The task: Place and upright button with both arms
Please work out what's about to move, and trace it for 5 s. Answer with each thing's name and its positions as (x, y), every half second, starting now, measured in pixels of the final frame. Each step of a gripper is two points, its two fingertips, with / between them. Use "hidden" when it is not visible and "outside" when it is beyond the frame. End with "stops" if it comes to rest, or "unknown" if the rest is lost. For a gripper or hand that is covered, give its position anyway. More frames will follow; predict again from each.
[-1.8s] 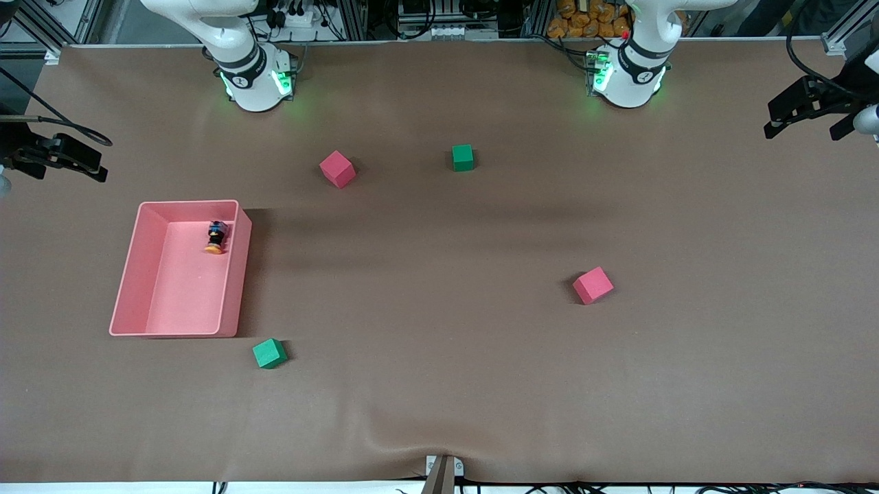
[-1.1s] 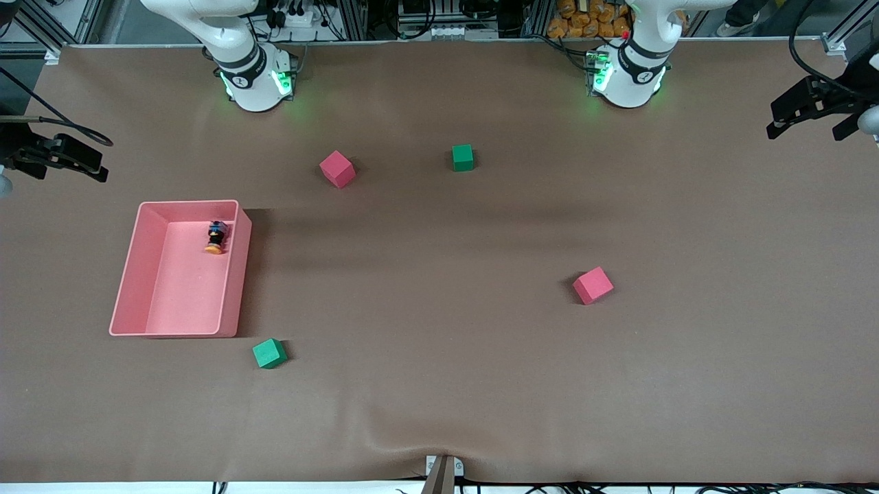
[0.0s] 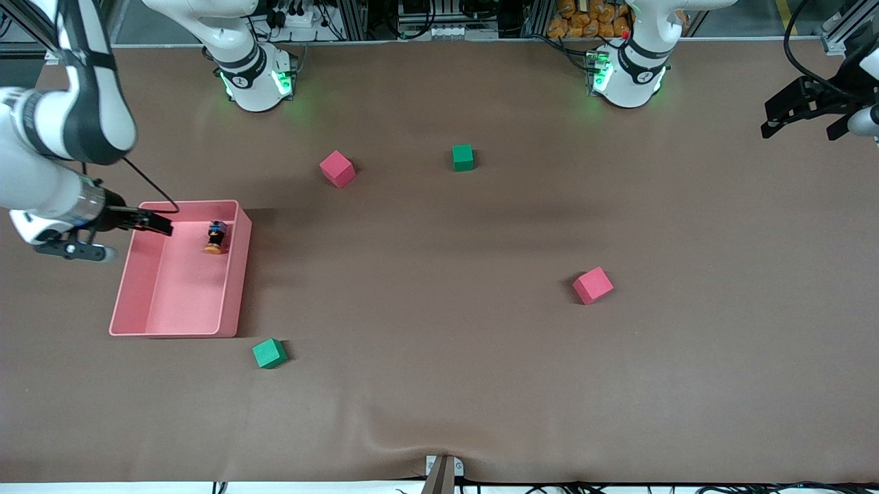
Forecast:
black push button with orange cap: (216, 236) (216, 236) (216, 236) (216, 236) (216, 236) (216, 236) (214, 237) (199, 244) (165, 245) (191, 236) hidden
robot's left gripper: (766, 134)/(828, 135) (762, 133)/(823, 134) (757, 132)/(818, 134) (748, 131)/(810, 134) stops
robot's right gripper: (128, 225)/(168, 231) (153, 229)/(190, 233) (168, 232)/(205, 229) (155, 233)/(191, 232) (178, 237)/(212, 237) (190, 234)/(222, 234) (199, 235)/(228, 235) (198, 243)/(209, 242) (162, 251)/(175, 249) (167, 242)/(181, 236) (295, 223)/(310, 217)

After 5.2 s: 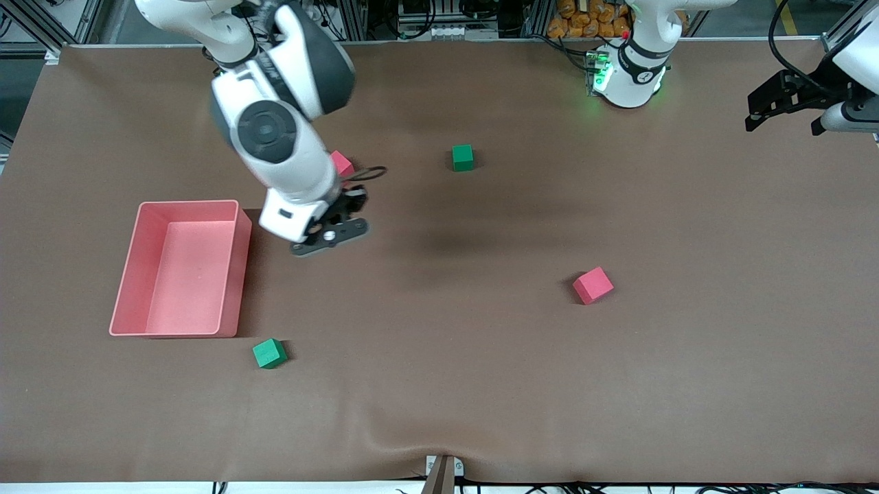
black push button with orange cap: hidden (416, 212) (468, 218) (475, 231) (471, 240) stops
robot's left gripper: (750, 127)/(811, 130) (750, 127)/(812, 129) (750, 127)/(812, 129) (750, 127)/(812, 129) (750, 126)/(812, 128) (750, 125)/(812, 128) (750, 125)/(812, 128) (750, 125)/(812, 127) (750, 125)/(812, 127) (744, 127)/(805, 130) (690, 152)/(745, 160)
robot's right gripper: (331, 222)/(347, 217) (407, 214)/(422, 211) (459, 220)/(473, 218) (468, 233)/(481, 232) (460, 238)/(482, 237) (453, 245)/(489, 242) (417, 257)/(458, 254) (328, 248)/(374, 239) (221, 234)/(272, 228) (93, 185)/(150, 182) (52, 154)/(111, 147)

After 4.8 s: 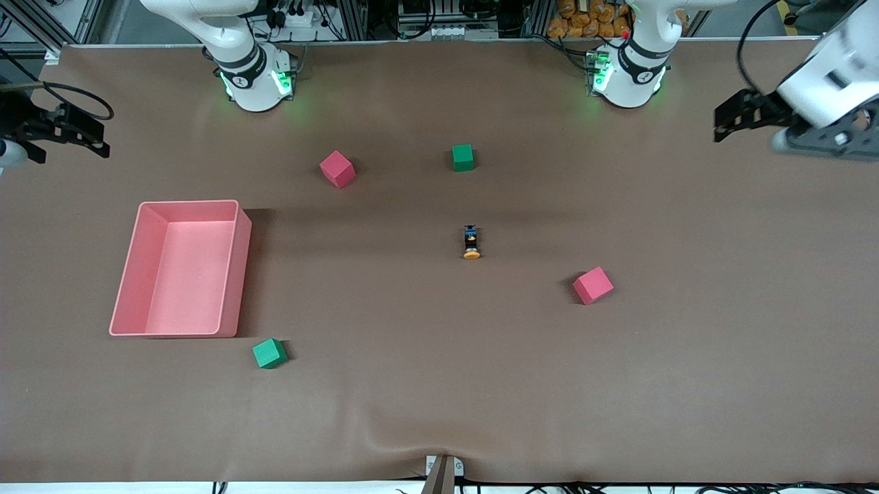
robot's left gripper: (719, 138)/(778, 143) (628, 178)/(678, 186) (558, 192)/(603, 198) (517, 211)/(558, 213) (479, 221)/(517, 223) (463, 231)/(500, 233) (457, 237)/(492, 238) (451, 232)/(484, 233) (455, 234)/(485, 234) (459, 234)/(482, 234) (464, 235)/(476, 235)
robot's right gripper: (48, 158)/(107, 153) (54, 150)/(114, 144) (56, 157)/(112, 153) (52, 156)/(105, 157) (49, 157)/(104, 158) (43, 158)/(98, 160) (41, 158)/(97, 161) (31, 157)/(88, 161) (25, 156)/(84, 159) stops

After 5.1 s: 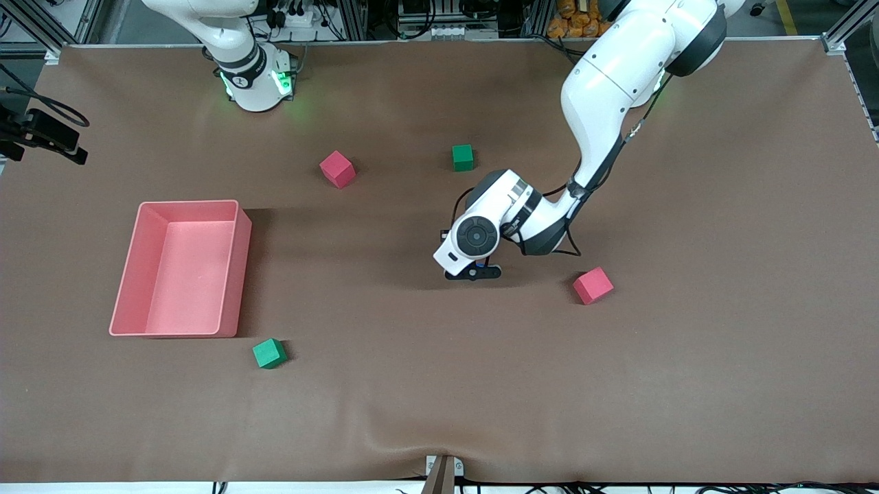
robot's left gripper: (461, 235)/(474, 235) (443, 239)/(456, 236) (421, 244)/(434, 239) (414, 256)/(427, 250) (410, 259)/(423, 253) (415, 248)/(427, 243) (423, 251)/(435, 247) (431, 259)/(443, 256) (425, 257)/(450, 249) (389, 209)/(423, 196) (378, 156)/(417, 139)

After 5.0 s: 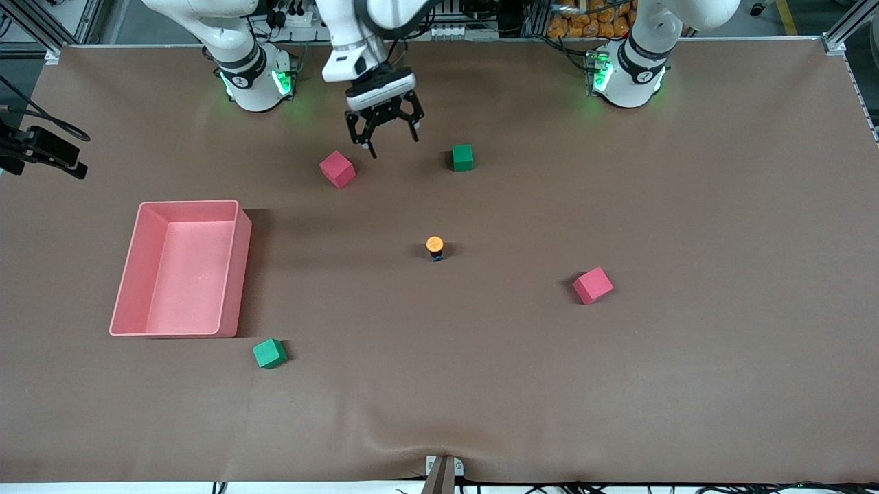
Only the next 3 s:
robot's left gripper: (376, 157)/(414, 141) (454, 203)/(492, 177) (577, 221)/(622, 193) (688, 231)/(739, 211) (744, 182)/(800, 169) (745, 143)/(801, 134) (745, 132)/(802, 127)

